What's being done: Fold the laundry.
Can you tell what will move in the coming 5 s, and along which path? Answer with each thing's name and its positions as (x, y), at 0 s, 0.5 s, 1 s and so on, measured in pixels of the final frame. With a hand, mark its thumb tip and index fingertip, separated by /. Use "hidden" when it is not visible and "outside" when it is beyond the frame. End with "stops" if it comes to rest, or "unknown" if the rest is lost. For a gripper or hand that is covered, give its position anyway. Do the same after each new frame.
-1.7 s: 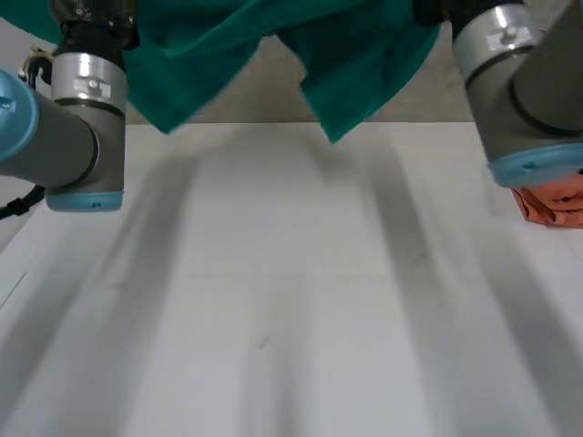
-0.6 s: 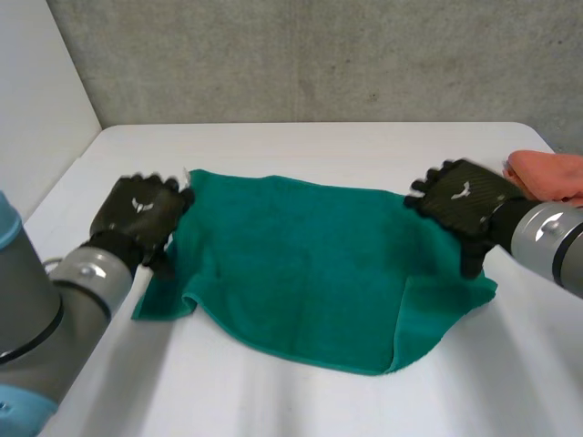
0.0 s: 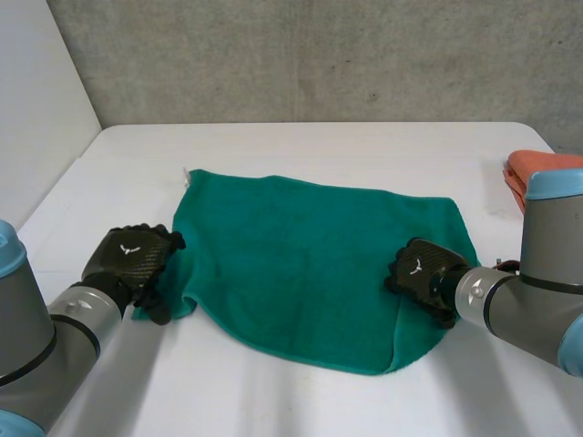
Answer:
green towel: (315, 266) (322, 254) (328, 244) (328, 244) (328, 243) (329, 241) (328, 223) (317, 140) (307, 58) (295, 173) (306, 223)
left robot hand: (163, 320)/(182, 240) (175, 327)/(195, 250) (189, 329)/(209, 257) (171, 317)/(191, 255) (169, 309)/(185, 265) (163, 291)/(179, 256) (157, 274)/(172, 244) outside outside (122, 183)/(128, 164) (131, 233)/(139, 214)
right robot hand: (446, 323)/(388, 284) (472, 294)/(431, 255) (491, 277)/(464, 235) (487, 289)/(459, 245) (486, 293)/(458, 249) (487, 290)/(460, 248) (489, 287)/(461, 246) outside outside (470, 183)/(452, 161) (491, 268)/(455, 206)

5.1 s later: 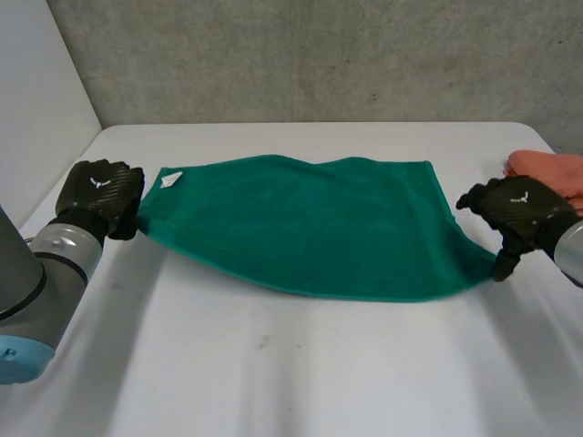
green towel: (310, 226) (310, 216) (310, 206) (305, 200) (321, 240) (321, 240) (321, 240) (324, 239) (327, 237) (317, 233) (307, 250)
left robot hand: (130, 232)/(138, 214) (140, 184)/(144, 168) (149, 136)/(150, 123) (134, 108)/(132, 96) (127, 180)/(127, 167) (205, 326)/(220, 261) (238, 301)/(248, 260) (241, 277)/(250, 245) (235, 254)/(245, 227) (222, 238)/(230, 211) (195, 284)/(206, 257)
right robot hand: (499, 276)/(459, 205) (424, 284)/(402, 210) (350, 292)/(345, 215) (402, 265)/(414, 212) (503, 277)/(488, 252) (475, 317)/(451, 246) (463, 318)/(439, 247) (418, 318)/(398, 245) (366, 318)/(351, 243) (381, 278)/(381, 231) (491, 253)/(468, 226)

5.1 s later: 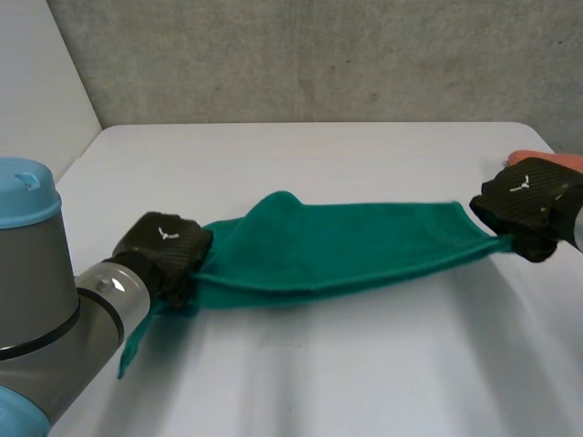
green towel: (305, 255) (319, 229) (260, 77) (284, 218) (297, 226) (306, 232) (311, 251) (319, 263) (326, 249) (328, 250) (342, 255)
left robot hand: (189, 296)/(201, 269) (189, 188)/(200, 168) (137, 84)/(147, 56) (185, 296)/(211, 242) (164, 302)/(182, 247) (144, 298)/(156, 262) (135, 278)/(152, 253) (159, 238)/(176, 204) (186, 205)/(197, 146) (187, 252)/(193, 169) (185, 256)/(194, 174)
right robot hand: (517, 249)/(487, 226) (460, 175)/(442, 153) (442, 66)/(430, 44) (449, 259)/(425, 228) (474, 267)/(454, 238) (491, 275)/(472, 247) (503, 279)/(475, 249) (497, 245)/(466, 206) (474, 220)/(454, 165) (493, 291)/(474, 243) (529, 253)/(514, 228)

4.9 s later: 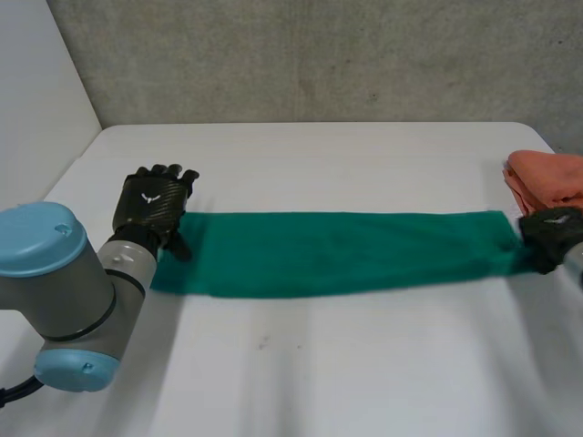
green towel: (333, 252) (378, 264) (332, 265) (327, 266) (310, 271) (307, 275) (307, 275) (306, 274) (321, 259) (383, 232) (494, 149)
left robot hand: (186, 257)/(195, 174) (181, 255)/(190, 172) (189, 247)/(200, 163) (211, 238)/(226, 151) (237, 235)/(252, 149) (261, 298)/(275, 224) (275, 241)/(311, 148) (275, 226)/(316, 130) (274, 230)/(315, 135) (273, 234)/(314, 138) (270, 235)/(308, 141)
right robot hand: (539, 268)/(527, 244) (490, 194)/(466, 162) (299, 285)/(244, 230) (347, 260)/(305, 216) (340, 265)/(306, 200) (342, 302)/(318, 235) (346, 323)/(314, 244) (332, 319)/(304, 252) (341, 294)/(319, 244) (404, 251)/(385, 214) (515, 149)/(495, 114)

